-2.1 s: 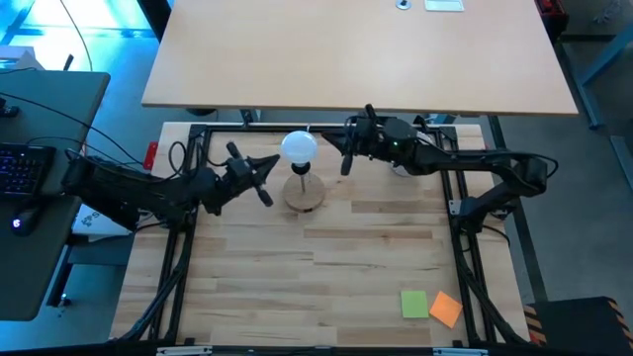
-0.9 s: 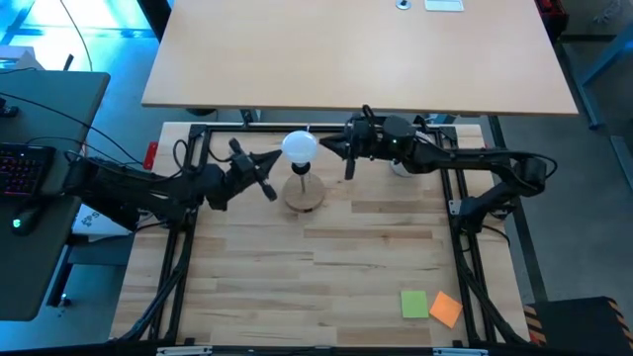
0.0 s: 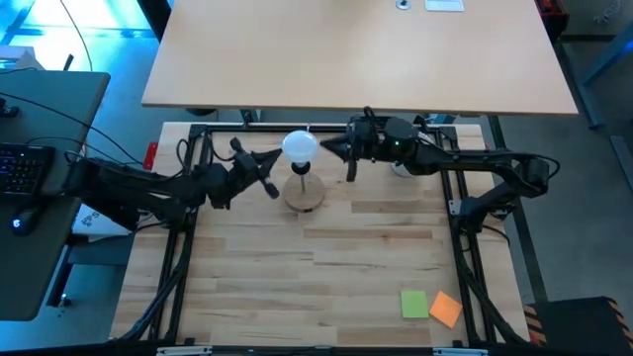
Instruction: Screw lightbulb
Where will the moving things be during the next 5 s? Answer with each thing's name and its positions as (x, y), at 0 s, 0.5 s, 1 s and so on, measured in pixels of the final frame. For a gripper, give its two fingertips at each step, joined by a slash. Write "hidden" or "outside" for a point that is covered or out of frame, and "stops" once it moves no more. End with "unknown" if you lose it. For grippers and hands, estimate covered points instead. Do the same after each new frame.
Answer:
robot's left gripper: (281, 148)/(281, 148) (277, 140)/(277, 140) (278, 135)/(278, 135) (280, 148)/(280, 148) (274, 138)/(274, 138) (272, 147)/(272, 147) (273, 139)/(273, 139) (277, 146)/(277, 146) (276, 138)/(276, 138) (276, 145)/(276, 145) (271, 134)/(271, 134)
robot's right gripper: (320, 145)/(321, 144) (323, 141)/(324, 141) (318, 165)/(318, 164) (322, 132)/(323, 131) (315, 167)/(315, 166) (322, 130)/(322, 129) (311, 152)/(311, 151) (322, 140)/(322, 139) (308, 166)/(308, 165) (318, 135)/(319, 134) (314, 167)/(314, 166)

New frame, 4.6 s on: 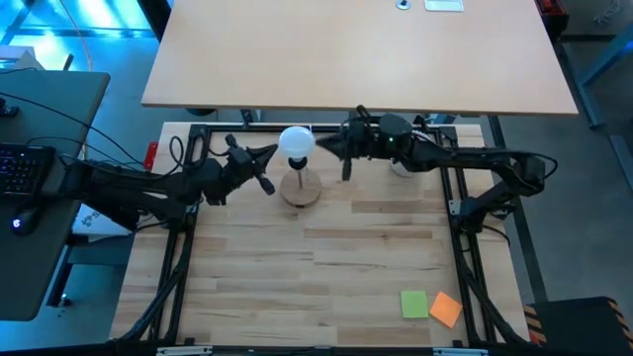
robot's left gripper: (277, 144)/(277, 144) (270, 135)/(270, 135) (278, 148)/(278, 148) (277, 140)/(277, 140) (277, 146)/(277, 146) (278, 137)/(278, 137) (278, 140)/(278, 140) (279, 135)/(279, 135) (277, 139)/(277, 139) (277, 130)/(277, 130) (281, 145)/(281, 145)
robot's right gripper: (316, 144)/(316, 143) (318, 152)/(318, 150) (312, 138)/(313, 137) (307, 171)/(307, 170) (317, 139)/(317, 138) (312, 161)/(312, 159) (315, 138)/(316, 137) (309, 161)/(309, 160) (317, 137)/(317, 136) (310, 159)/(310, 158) (321, 134)/(321, 133)

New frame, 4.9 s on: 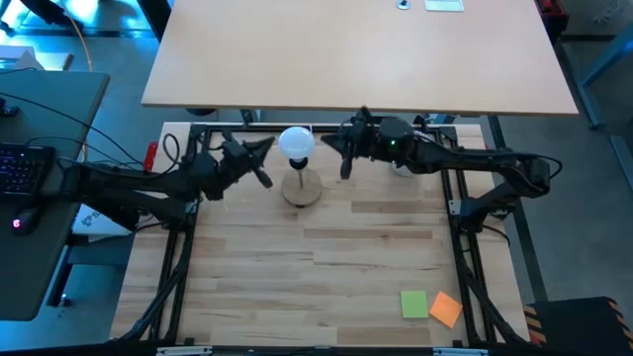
robot's right gripper: (321, 139)/(321, 138) (312, 152)/(312, 151) (321, 147)/(322, 146) (318, 143)/(318, 142) (313, 159)/(313, 158) (320, 134)/(320, 133) (310, 162)/(310, 161) (319, 136)/(320, 135) (315, 148)/(315, 147) (317, 145)/(318, 144) (316, 134)/(316, 133)

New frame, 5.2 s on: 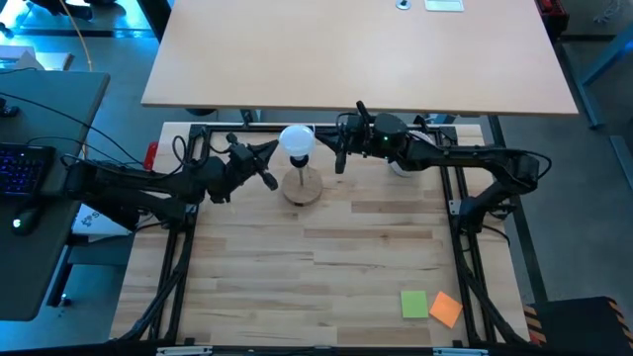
robot's right gripper: (314, 136)/(315, 135) (310, 149)/(310, 148) (318, 152)/(318, 151) (316, 145)/(316, 144) (313, 157)/(313, 156) (323, 137)/(323, 136) (312, 149)/(312, 148) (313, 157)/(313, 156) (313, 143)/(314, 142) (310, 164)/(310, 163) (317, 139)/(318, 138)

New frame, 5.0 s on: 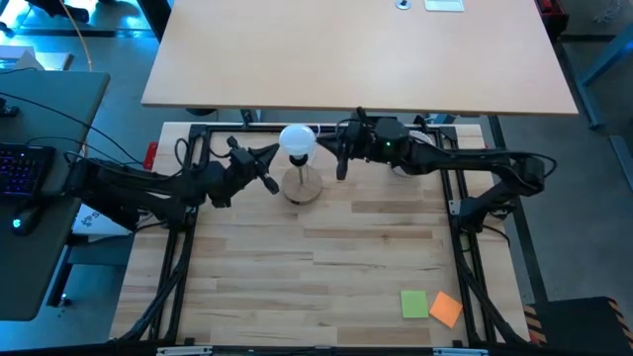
robot's left gripper: (279, 144)/(279, 144) (275, 134)/(275, 134) (279, 143)/(279, 143) (277, 135)/(277, 135) (269, 151)/(269, 151) stops
robot's right gripper: (316, 141)/(317, 140) (310, 161)/(310, 160) (317, 139)/(317, 138) (313, 162)/(313, 160) (324, 153)/(324, 152) (329, 154)/(329, 153) stops

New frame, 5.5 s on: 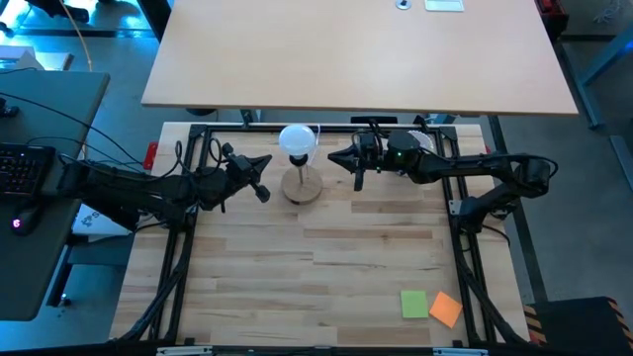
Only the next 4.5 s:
robot's left gripper: (271, 156)/(271, 156) (271, 156)/(271, 156) (271, 156)/(271, 156) (271, 155)/(271, 155) (286, 155)/(286, 155) (276, 140)/(276, 140) (261, 128)/(261, 128) (278, 142)/(278, 142) (262, 126)/(262, 126) (278, 137)/(278, 137)
robot's right gripper: (328, 156)/(328, 156) (327, 160)/(327, 159) (326, 162)/(326, 161) (327, 156)/(327, 155) (326, 128)/(327, 127) (310, 140)/(310, 139) (310, 164)/(310, 163) (314, 144)/(315, 143) (313, 157)/(313, 156) (312, 143)/(312, 141)

